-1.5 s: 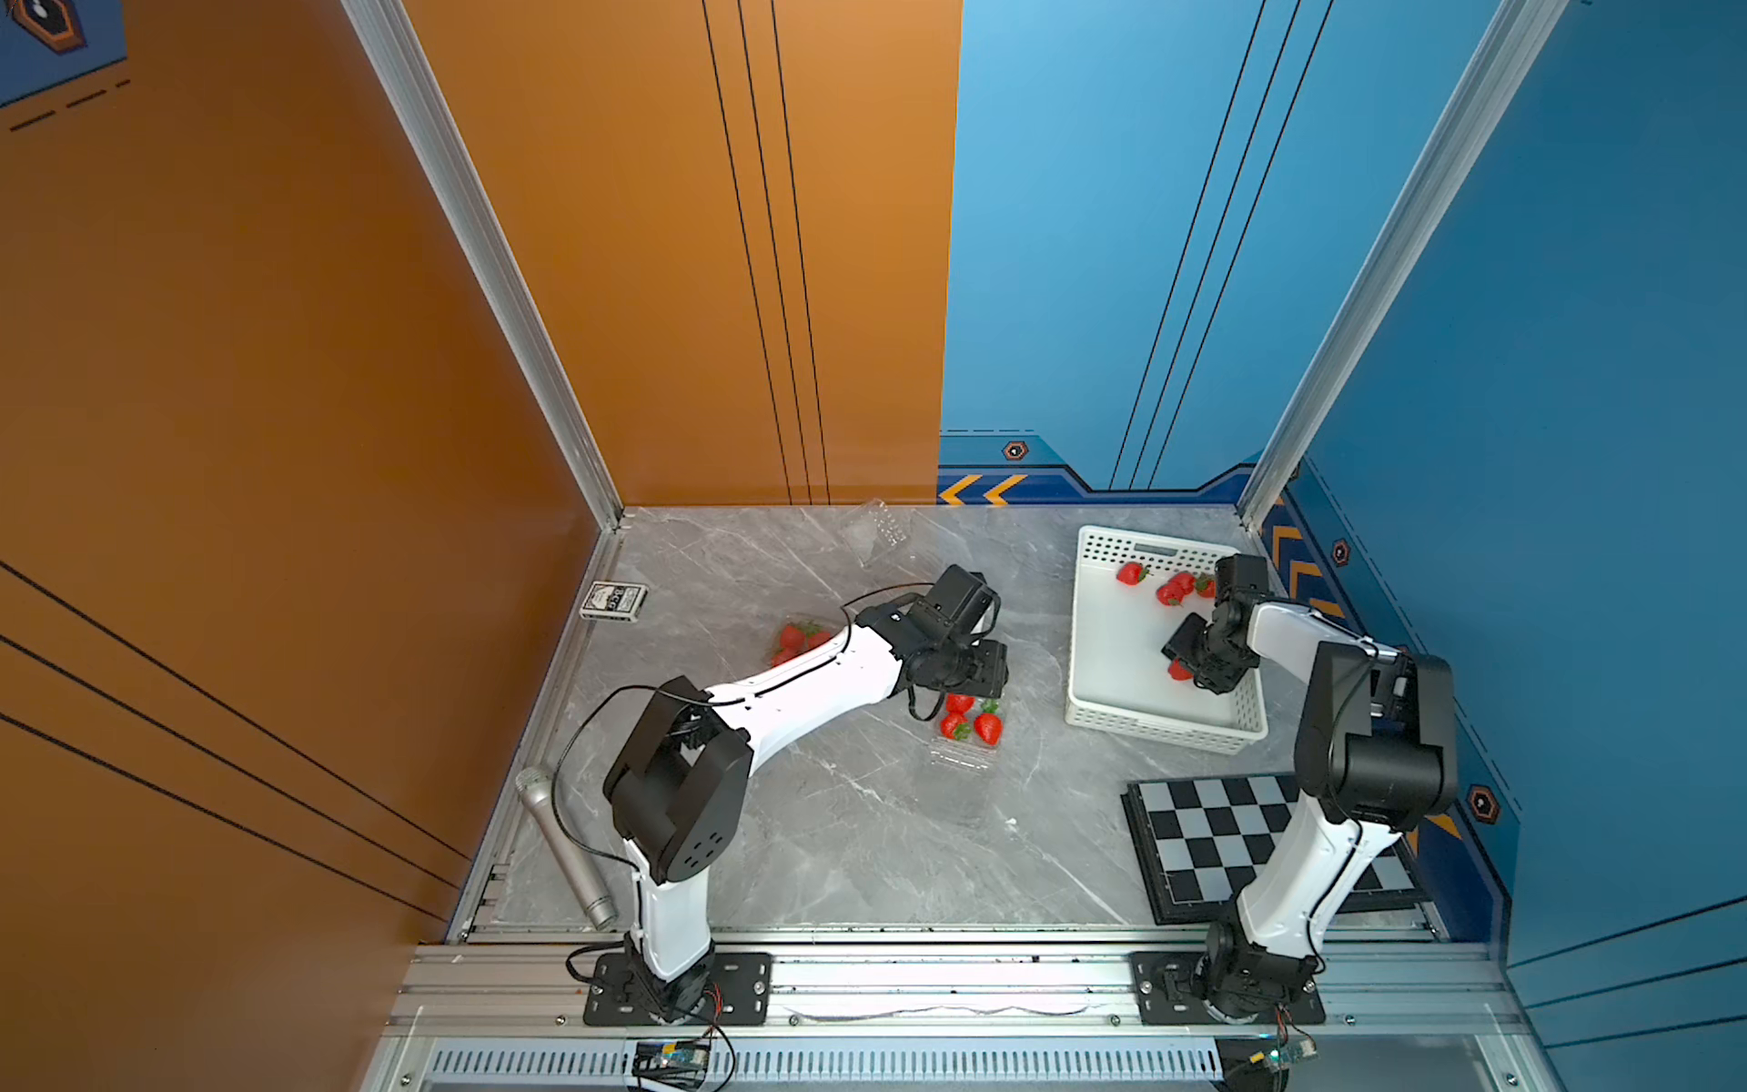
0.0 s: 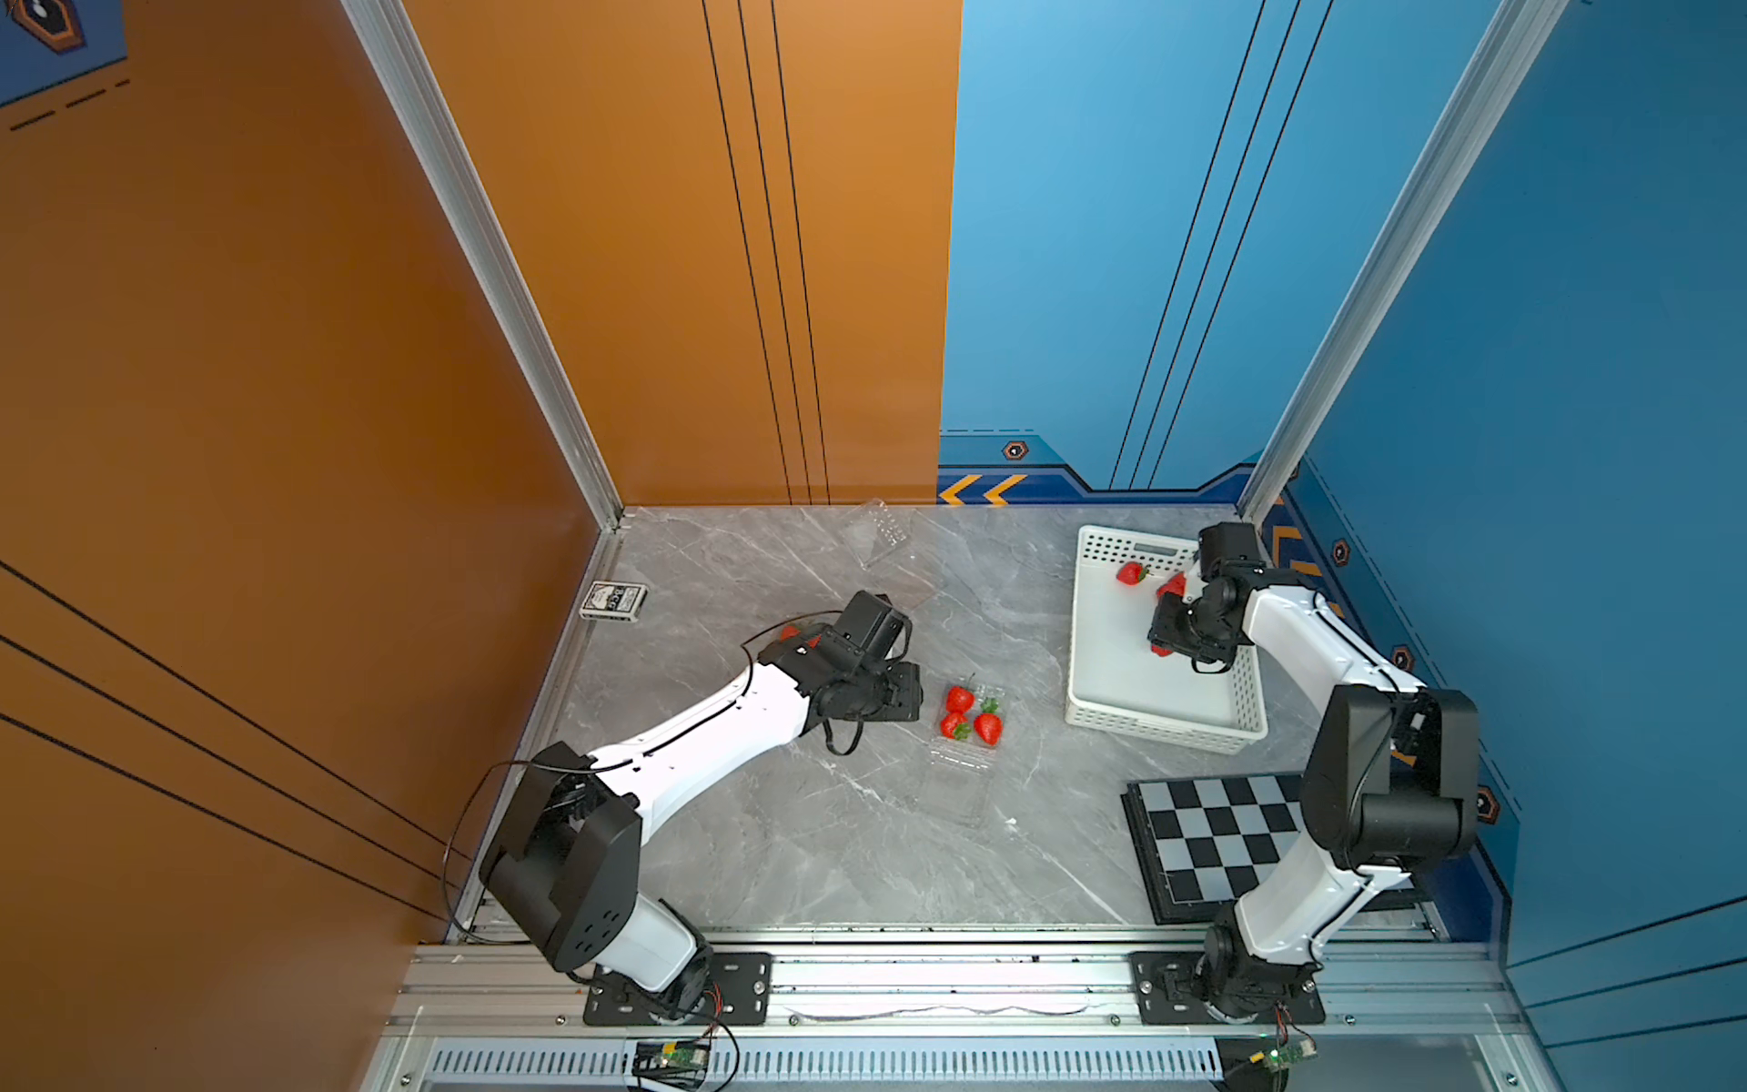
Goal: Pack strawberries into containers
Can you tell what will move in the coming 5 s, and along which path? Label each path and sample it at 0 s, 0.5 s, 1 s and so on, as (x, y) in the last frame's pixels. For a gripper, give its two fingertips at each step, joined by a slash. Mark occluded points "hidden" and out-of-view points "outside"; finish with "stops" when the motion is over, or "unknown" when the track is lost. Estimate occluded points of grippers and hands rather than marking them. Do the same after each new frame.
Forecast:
strawberry: (1163, 644) (1093, 668) (1024, 692) (996, 703) stops
robot's left gripper: (883, 698)/(920, 697) (860, 731)/(898, 728) (846, 757)/(885, 753) (847, 764)/(887, 760) (849, 762)/(888, 758) (849, 763)/(888, 759) (849, 764)/(888, 759) (839, 838)/(879, 832) (879, 849)/(917, 840) (889, 831)/(925, 820) (885, 820)/(921, 808)
robot's right gripper: (1151, 636)/(1175, 645) (1026, 646)/(1050, 646) (986, 695)/(1008, 684) (990, 711)/(1008, 695) (987, 714)/(1003, 697) (984, 713)/(1004, 693) (986, 710)/(1006, 691) (985, 672)/(1013, 660) (978, 662)/(1007, 658) stops

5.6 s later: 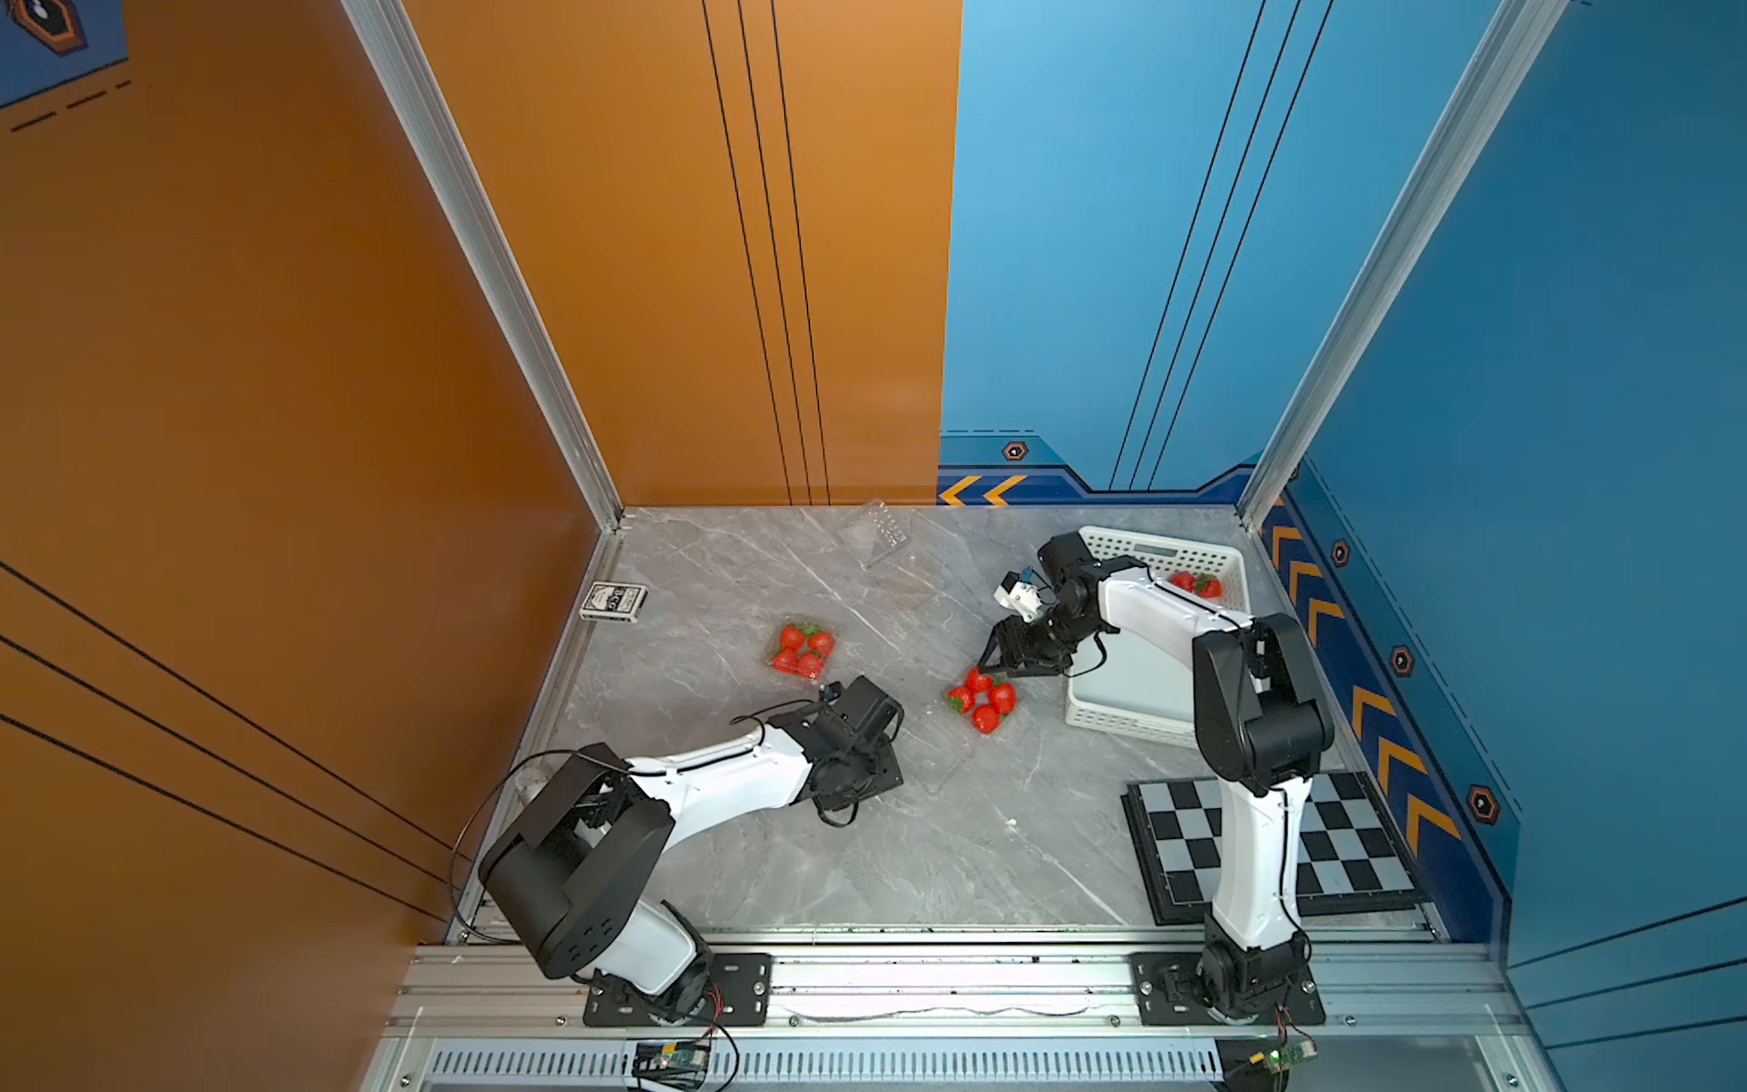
clear clamshell container with strawberries: (972, 713) (955, 715) (934, 718) (931, 718) (936, 720) (941, 720) (948, 718) (963, 718) (972, 715) (982, 713) (987, 713)
robot's left gripper: (859, 786)/(893, 772) (826, 761)/(859, 746) (807, 762)/(840, 746) (807, 764)/(839, 747) (831, 741)/(862, 726) (829, 746)/(861, 730) (848, 737)/(880, 722) (912, 715)/(943, 704) (933, 713)/(964, 703) (949, 712)/(981, 703) (947, 717)/(978, 709)
robot's right gripper: (979, 669)/(1007, 673) (976, 694)/(1005, 699) (967, 707)/(1000, 716) (972, 705)/(1008, 717) (975, 696)/(1008, 712) (973, 694)/(1005, 712) (973, 693)/(1006, 711) (974, 700)/(1010, 726) (998, 673)/(1026, 711) (999, 676)/(1027, 715) (987, 697)/(1013, 726)

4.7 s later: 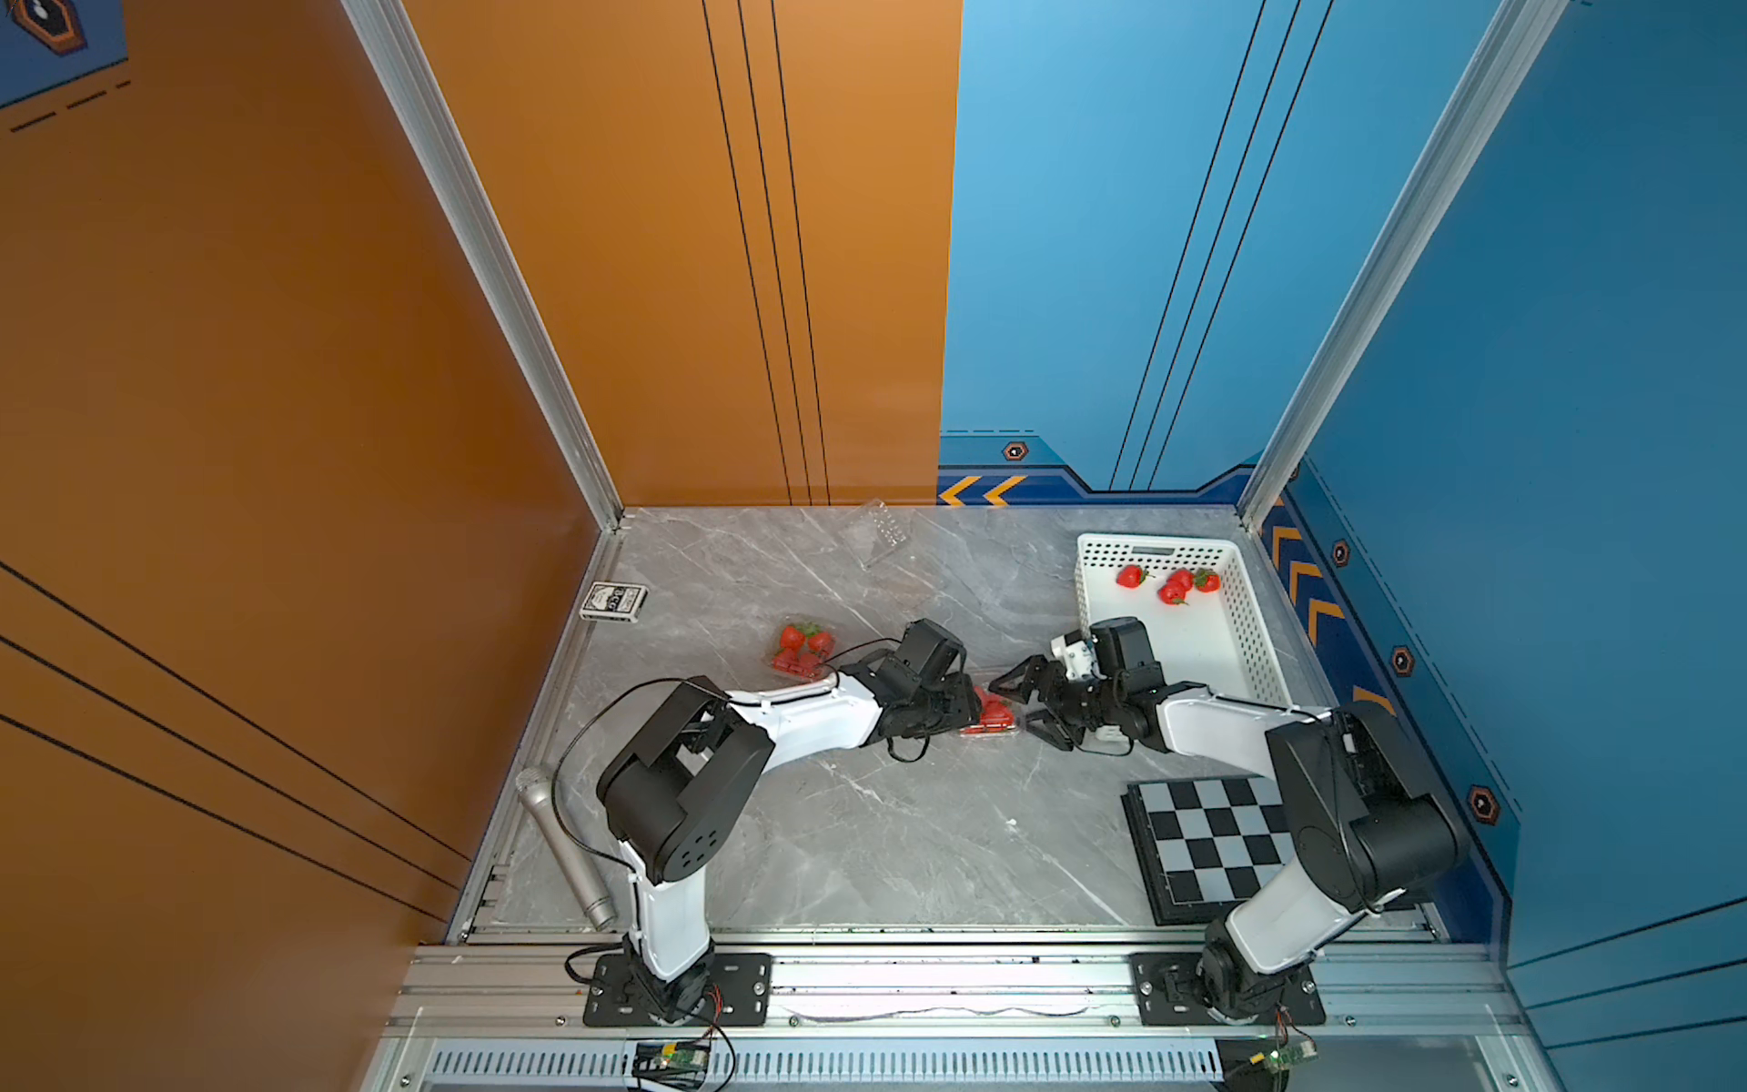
strawberry: (999, 718) (1001, 719) (1003, 720) (1003, 720) (995, 719) (969, 695) (926, 648) stops
clear clamshell container with strawberries: (985, 713) (988, 714) (991, 714) (992, 714) (986, 710) (961, 685) (917, 641) stops
robot's left gripper: (951, 715)/(982, 707) (951, 716)/(982, 709) (958, 719)/(988, 712) (958, 719)/(989, 712) (951, 716)/(984, 709) (859, 702)/(895, 688) (718, 728)/(758, 699) (751, 656)/(793, 633) (834, 552)/(869, 540) (829, 553)/(861, 541) (845, 543)/(860, 536)
robot's right gripper: (990, 687)/(1017, 721) (991, 707)/(1017, 733) (1001, 735)/(1020, 754) (1010, 738)/(1022, 751) (1007, 729)/(1025, 750) (971, 704)/(991, 724) (896, 653)/(920, 672) (937, 671)/(969, 691) (1038, 603)/(1073, 618) (1119, 582)/(1155, 603) (1139, 601)/(1175, 625)

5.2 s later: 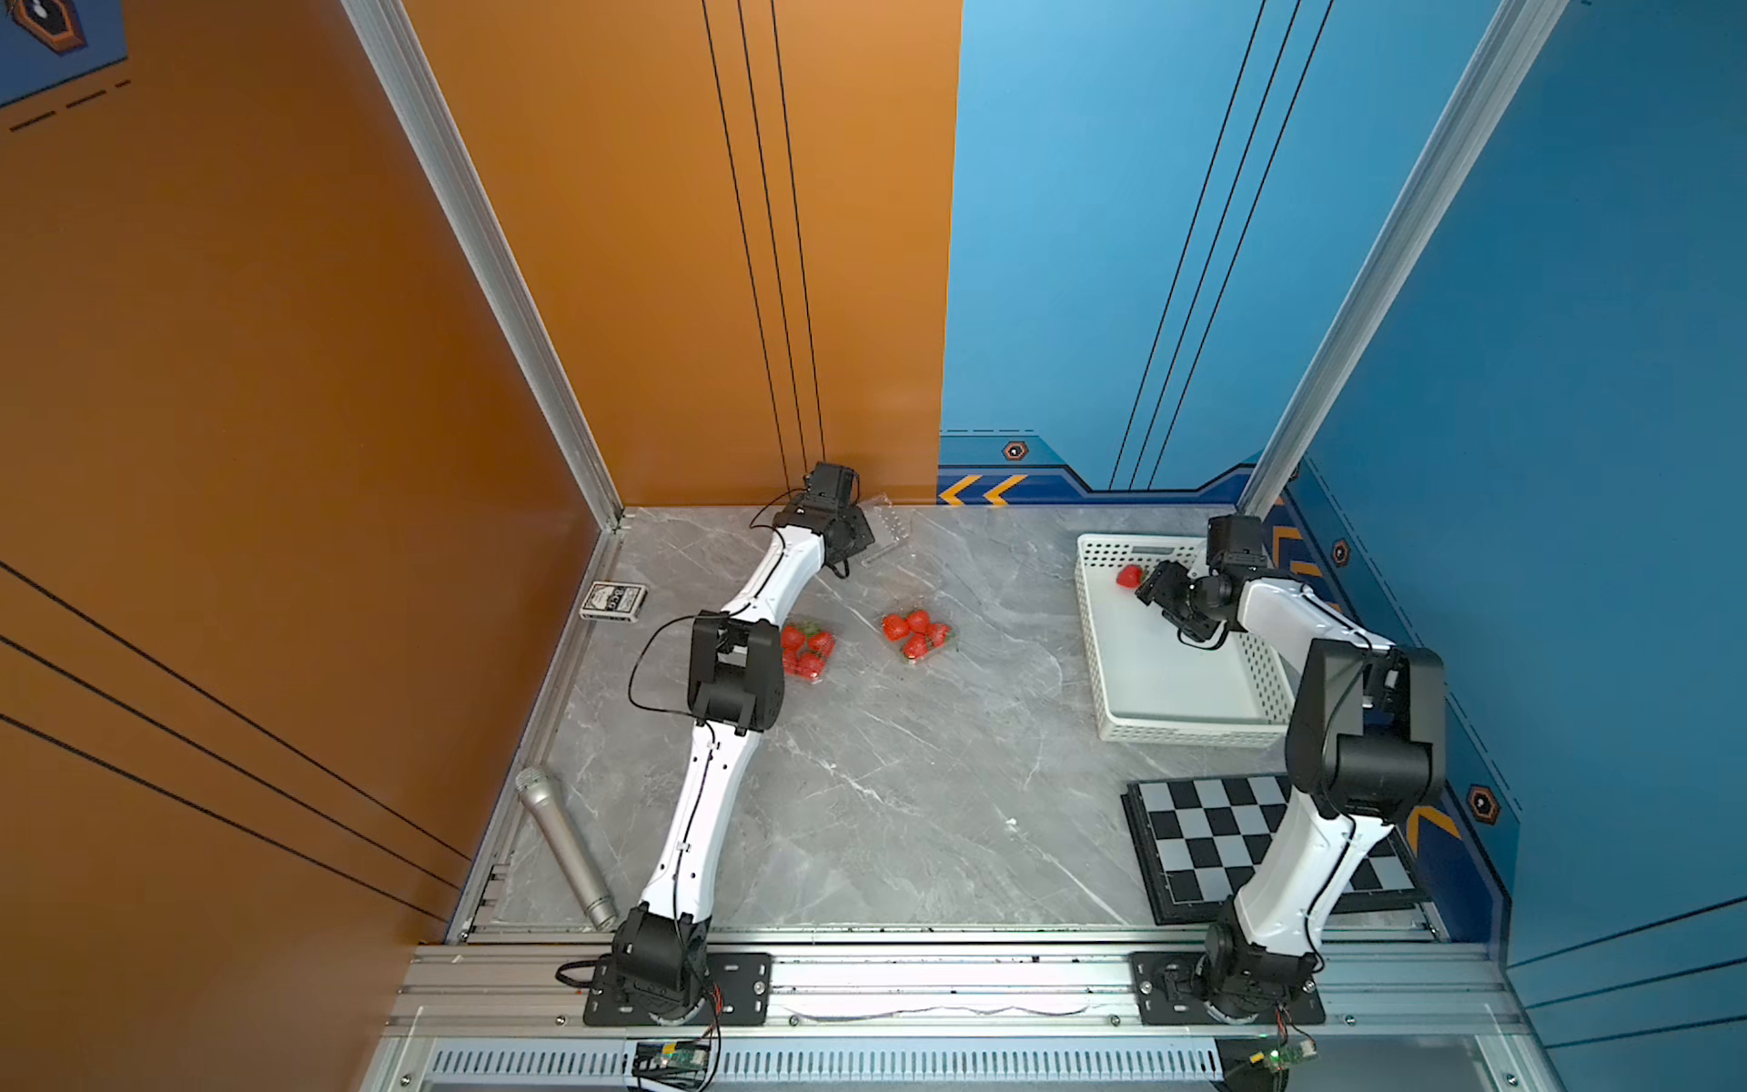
clear clamshell container: (879, 538) (882, 538) (871, 513) (857, 515) (866, 647) (853, 739) (848, 757) (854, 766) (860, 763) stops
strawberry: (1130, 576) (1127, 576) hidden (1125, 573) (1121, 573) (1119, 574) (1117, 575) (1112, 585) (1107, 614) (1114, 628) (1090, 632)
robot's left gripper: (850, 542)/(858, 538) (857, 544)/(859, 542) (840, 518)/(842, 517) (824, 507)/(826, 507) (803, 614)/(804, 613) (784, 753)/(786, 751) (787, 769)/(789, 767) (802, 775)/(808, 767) (796, 784)/(820, 748) (768, 783)/(791, 745) (716, 777)/(735, 738)
robot's right gripper: (1138, 591)/(1171, 615) (1122, 571)/(1151, 596) (1110, 570)/(1139, 595) (1112, 563)/(1141, 587) (1112, 559)/(1135, 577) (1110, 561)/(1131, 578) (1111, 563)/(1126, 575) (1104, 576)/(1120, 589) (1100, 602)/(1116, 615) (1109, 614)/(1126, 628) (1111, 612)/(1130, 625)

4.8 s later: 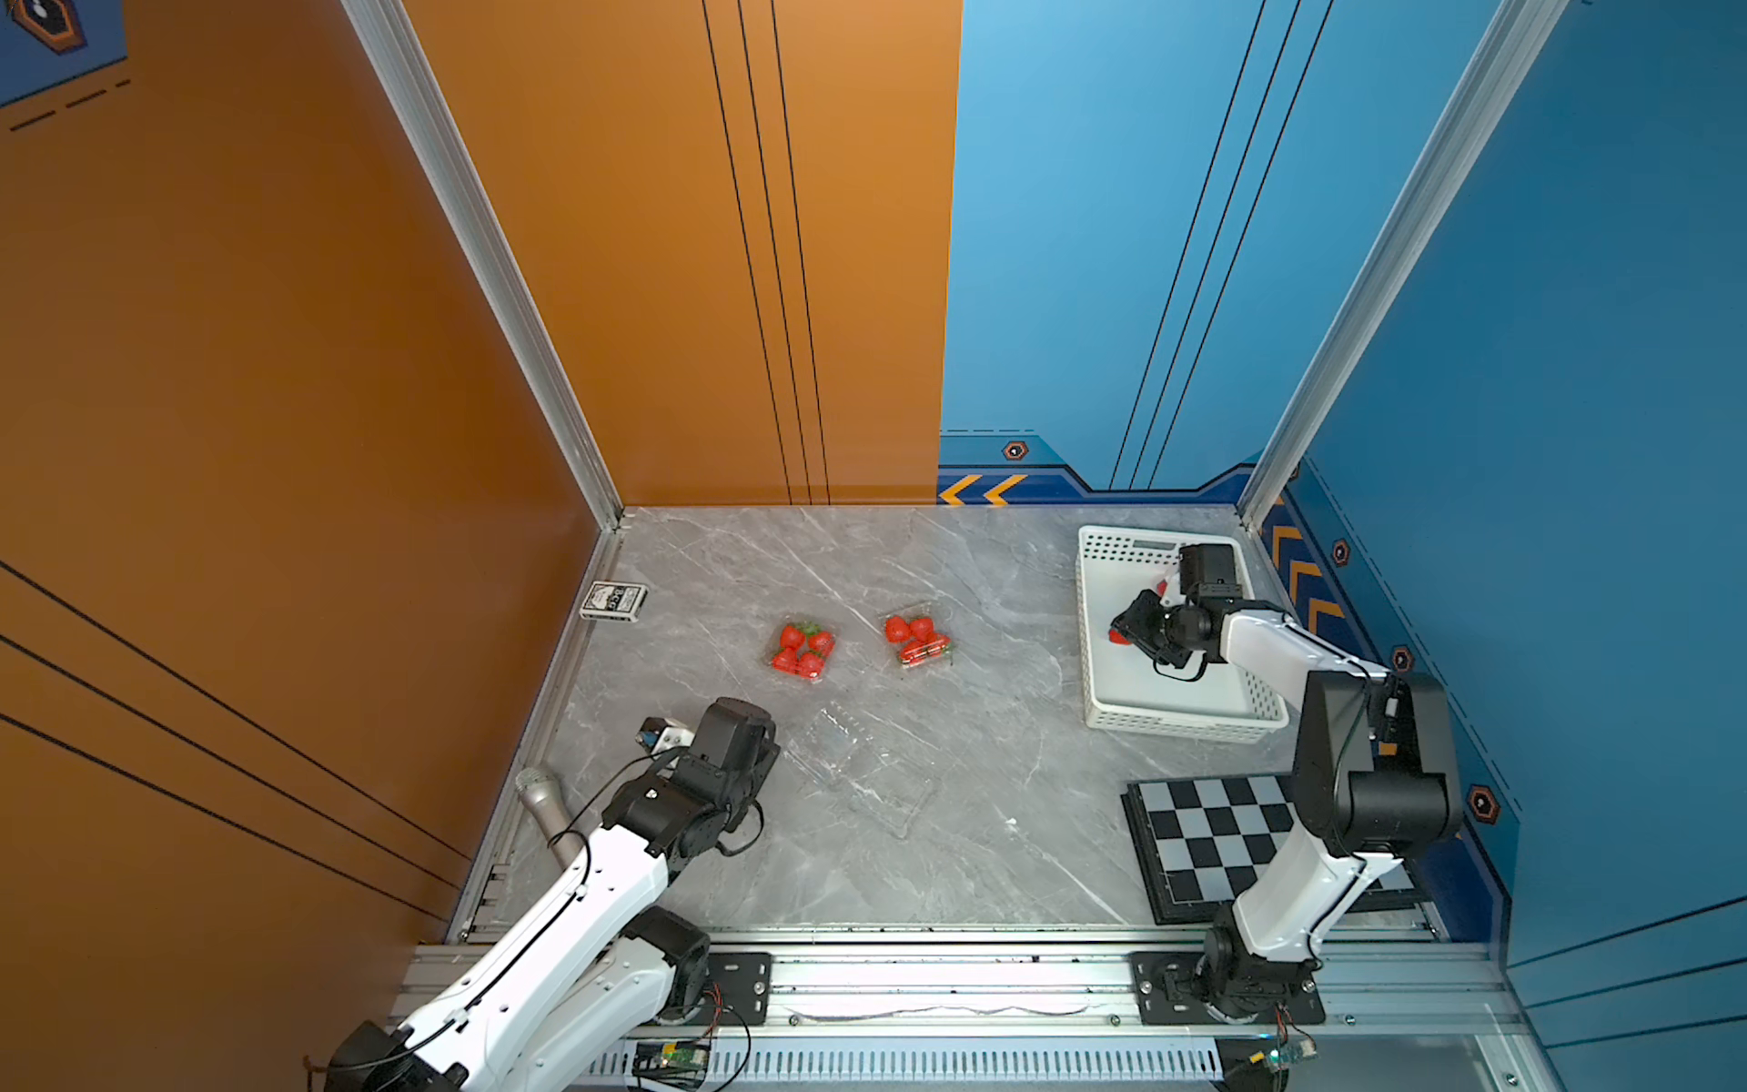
clear clamshell container: (871, 764) (871, 764) (871, 764) (876, 773) (882, 783) (887, 792) (922, 796) stops
strawberry: (1119, 633) (1045, 631) (865, 740) (875, 756) (885, 773) (895, 789) (923, 774) stops
robot's left gripper: (738, 779)/(759, 741) (701, 780)/(721, 741) (699, 764)/(722, 729) (715, 757)/(739, 726) (724, 759)/(747, 731) (740, 759)/(763, 734) (765, 760)/(789, 736) (768, 758)/(793, 734) (779, 743)/(805, 720) (796, 731)/(824, 709) (802, 723)/(829, 702)
robot's right gripper: (1114, 623)/(1132, 637) (1039, 621)/(1059, 629) (859, 732)/(881, 729) (810, 746)/(832, 744) (813, 765)/(835, 760) (882, 788)/(903, 779) (895, 780)/(929, 759) (952, 665)/(989, 656) (1115, 580)/(1152, 596) (1156, 571)/(1192, 594) (1156, 579)/(1189, 602)

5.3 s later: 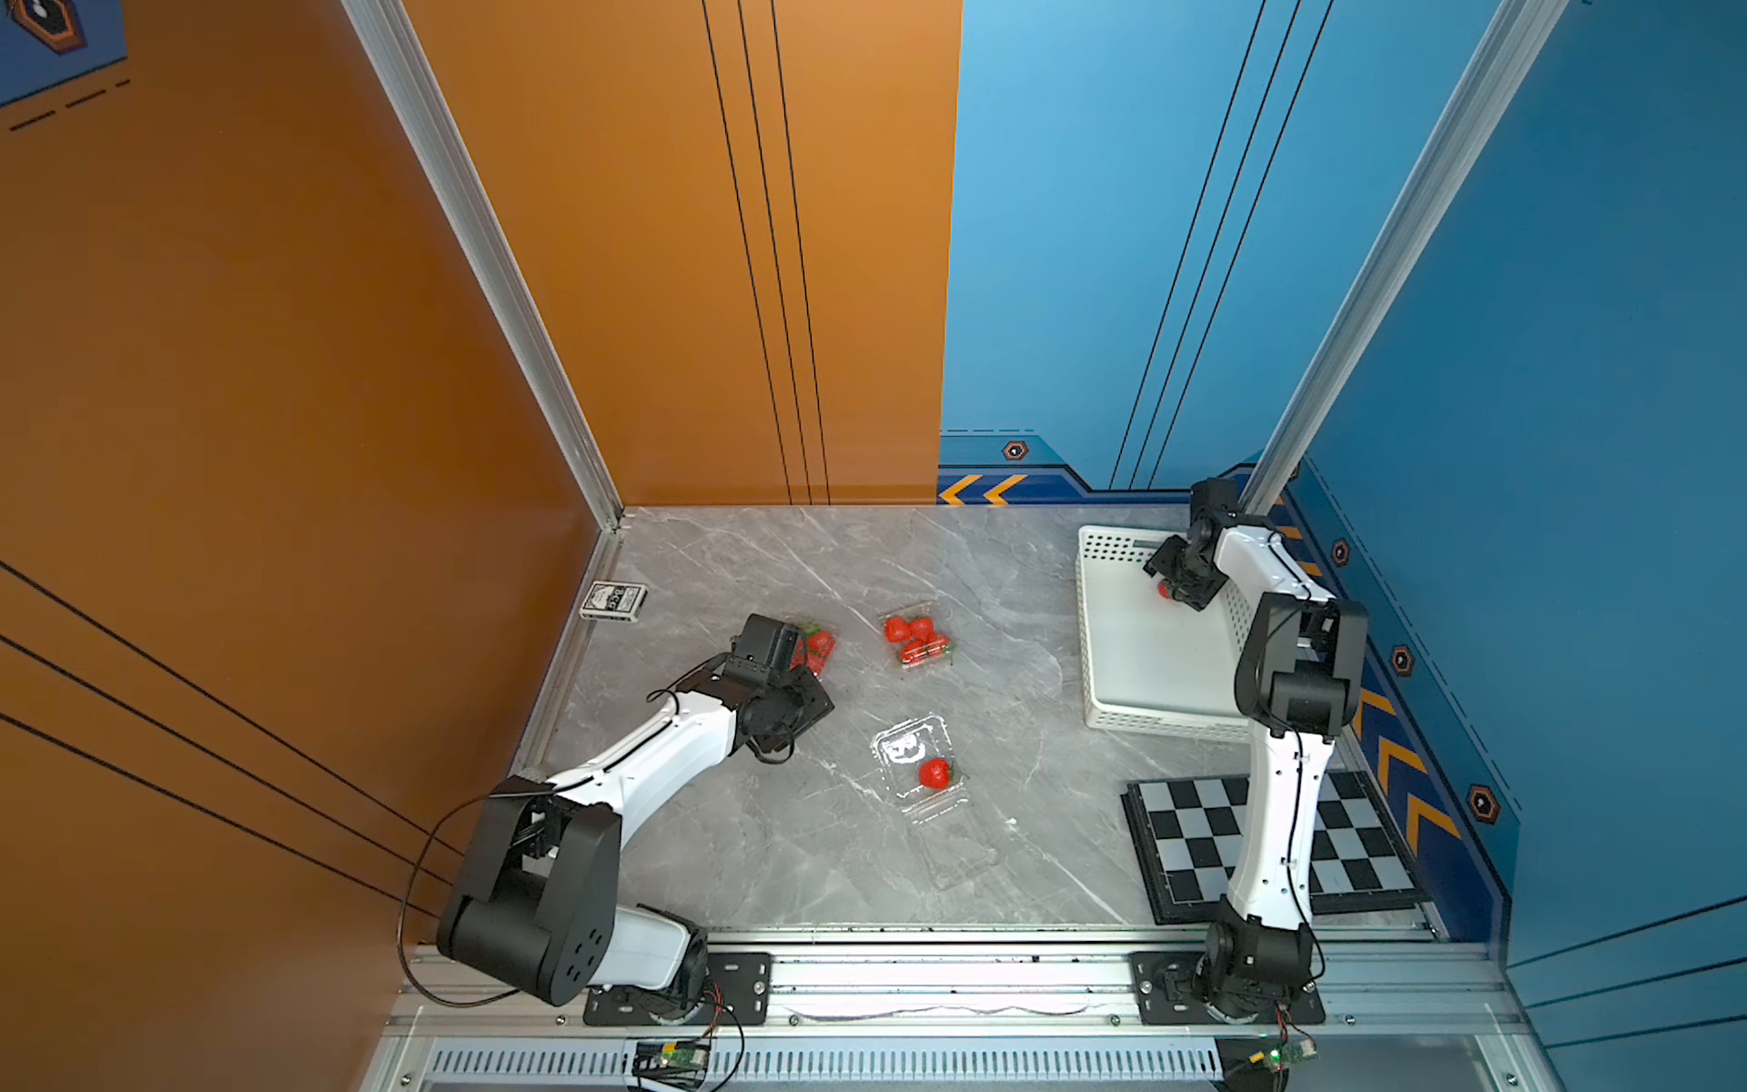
strawberry: (1168, 587) (1166, 587) (1164, 592) (1160, 602) (1127, 609) (986, 693) (919, 744) (909, 751) stops
robot's left gripper: (802, 723)/(829, 701) (802, 723)/(829, 702) (803, 725)/(829, 704) (802, 728)/(828, 708) (797, 737)/(822, 716) (793, 747)/(819, 726) (790, 755)/(816, 734) (790, 754)/(816, 732) (791, 758)/(816, 737) (791, 755)/(817, 734) (792, 732)/(819, 710)
robot's right gripper: (1154, 573)/(1185, 596) (1155, 577)/(1178, 595) (1155, 582)/(1172, 595) (1163, 601)/(1180, 616) (1117, 595)/(1136, 608) (965, 700)/(987, 704) (905, 745)/(928, 746) (880, 739)/(902, 738) (884, 754)/(915, 750) (890, 739)/(925, 732) (968, 647)/(1004, 649)

